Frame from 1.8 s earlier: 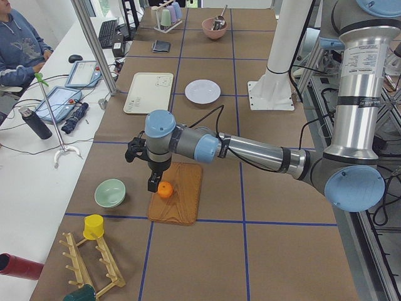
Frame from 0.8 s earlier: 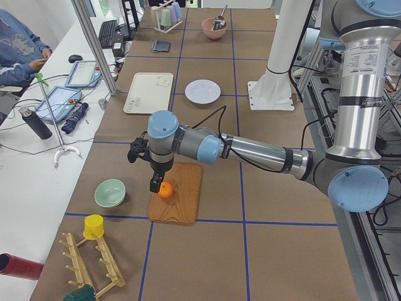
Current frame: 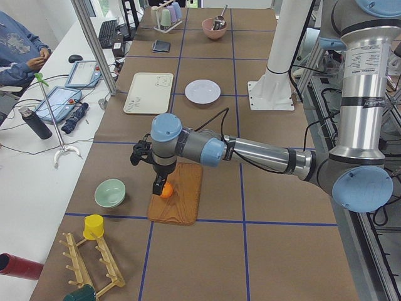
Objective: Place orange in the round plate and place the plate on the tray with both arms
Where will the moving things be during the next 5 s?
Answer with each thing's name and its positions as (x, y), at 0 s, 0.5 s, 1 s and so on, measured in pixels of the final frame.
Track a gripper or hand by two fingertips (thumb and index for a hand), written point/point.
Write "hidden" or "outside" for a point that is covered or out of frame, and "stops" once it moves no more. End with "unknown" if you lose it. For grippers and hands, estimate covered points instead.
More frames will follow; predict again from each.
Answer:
orange: (165, 189) (165, 189) (165, 189) (165, 189) (165, 189) (165, 189) (165, 189) (165, 189) (165, 189) (164, 187) (175, 152)
human hand on the left: (41, 58)/(46, 60) (40, 57)/(45, 59) (40, 57)/(45, 59) (40, 56)/(45, 59) (39, 56)/(44, 58) (39, 55)/(44, 58) (38, 55)/(43, 58) (38, 55)/(43, 58) (38, 55)/(43, 58) (38, 55)/(43, 58) (30, 47)/(35, 50)
human hand on the right: (42, 53)/(46, 58) (42, 53)/(45, 57) (41, 53)/(45, 57) (41, 53)/(44, 57) (40, 53)/(44, 57) (39, 53)/(43, 56) (39, 52)/(43, 56) (39, 52)/(43, 56) (39, 51)/(43, 56) (39, 51)/(43, 56) (32, 45)/(36, 50)
robot's left gripper: (159, 192)/(167, 172) (160, 193)/(168, 173) (162, 193)/(170, 174) (156, 191)/(165, 174) (152, 190)/(160, 174) (157, 189)/(164, 173) (158, 194)/(166, 178) (158, 196)/(166, 181) (159, 196)/(166, 180) (160, 194)/(166, 182) (159, 164)/(164, 152)

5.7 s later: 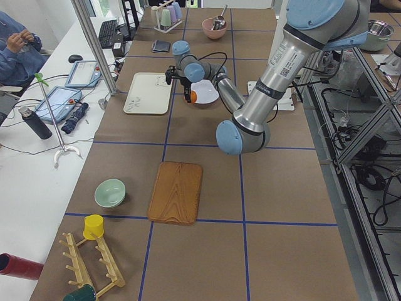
orange: (191, 97) (197, 91) stops
human hand on the left: (19, 34)/(23, 38) (19, 34)/(23, 37) (19, 35)/(24, 38) (21, 37)/(26, 40) (22, 40)/(27, 43) (22, 40)/(27, 43) (24, 42)/(29, 45) (31, 49)/(36, 52) (35, 53)/(40, 56) stops
human hand on the right: (22, 34)/(25, 40) (21, 34)/(25, 39) (21, 34)/(24, 39) (20, 35)/(24, 39) (20, 35)/(24, 39) (22, 36)/(25, 41) (25, 39)/(28, 43) (31, 45)/(34, 49) (36, 51)/(39, 55) stops
robot's left gripper: (188, 104)/(189, 95) (200, 93)/(200, 85) (200, 92)/(200, 85) (201, 92)/(201, 84) (192, 87)/(193, 76) (173, 97)/(175, 85) (155, 124)/(161, 110) (144, 139)/(151, 124) stops
robot's right gripper: (192, 5)/(187, 0) (192, 6)/(187, 1) (192, 6)/(187, 1) (192, 6)/(187, 2) (191, 7)/(186, 2) (186, 14)/(182, 9) (190, 36)/(188, 34) (198, 58)/(198, 57) (198, 68)/(199, 69) (202, 71)/(203, 75) (205, 74)/(207, 78)

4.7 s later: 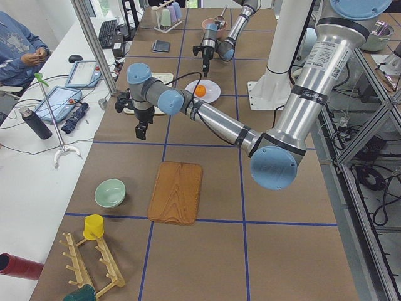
orange: (200, 90) (200, 90) (200, 90) (200, 90) (199, 91) (199, 91) (198, 91) (195, 88) (188, 83) (184, 80) hidden
white round plate: (202, 92) (202, 92) (202, 92) (202, 92) (202, 92) (202, 91) (202, 91) (199, 88) (192, 83) (182, 81) (169, 82)
robot's left gripper: (143, 139)/(150, 124) (143, 138)/(150, 123) (145, 136)/(151, 121) (145, 135)/(152, 120) (145, 135)/(151, 120) (145, 134)/(152, 119) (145, 134)/(152, 119) (145, 134)/(151, 119) (145, 133)/(152, 118) (144, 131)/(151, 115) (142, 129)/(149, 113)
robot's right gripper: (204, 73)/(205, 77) (206, 75)/(207, 79) (206, 77)/(208, 81) (205, 79)/(207, 83) (204, 80)/(206, 84) (204, 82)/(205, 84) (205, 83)/(205, 83) (204, 80)/(204, 80) (200, 75)/(200, 76) (188, 73)/(188, 74) (174, 75)/(174, 75)

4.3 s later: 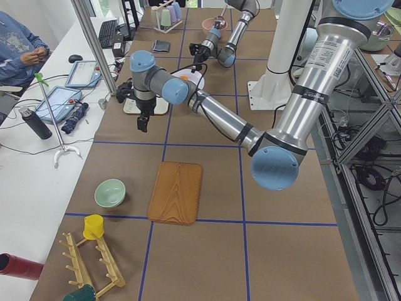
orange: (184, 80) hidden hidden hidden hidden hidden hidden hidden hidden hidden (151, 87)
white round plate: (187, 80) (174, 82) (161, 83) (153, 85) (150, 87) stops
robot's left gripper: (144, 131)/(151, 116) (142, 129)/(149, 114) (143, 128)/(150, 112) (145, 126)/(152, 111) (145, 128)/(152, 112) (145, 128)/(152, 112) (145, 128)/(152, 112) (145, 129)/(153, 114) (145, 131)/(152, 115) (136, 144)/(148, 129) (135, 176)/(147, 158)
robot's right gripper: (193, 73)/(193, 74) (179, 74)/(179, 75) (167, 77)/(167, 77) (160, 78)/(160, 79) (160, 81)/(160, 81) (161, 82)/(162, 83) (170, 77)/(177, 84) (182, 73)/(187, 78) (173, 56)/(175, 56) (172, 27)/(171, 24) (180, 5)/outside

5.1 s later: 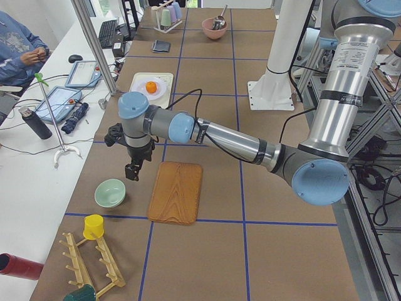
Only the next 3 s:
robot's left gripper: (137, 182)/(149, 164) (149, 192)/(158, 172) (159, 195)/(168, 175) (167, 196)/(176, 176) (169, 197)/(178, 177) (168, 195)/(178, 175) (168, 193)/(178, 173)
robot's right gripper: (182, 1)/outside outside (190, 1)/outside (193, 2)/outside stops

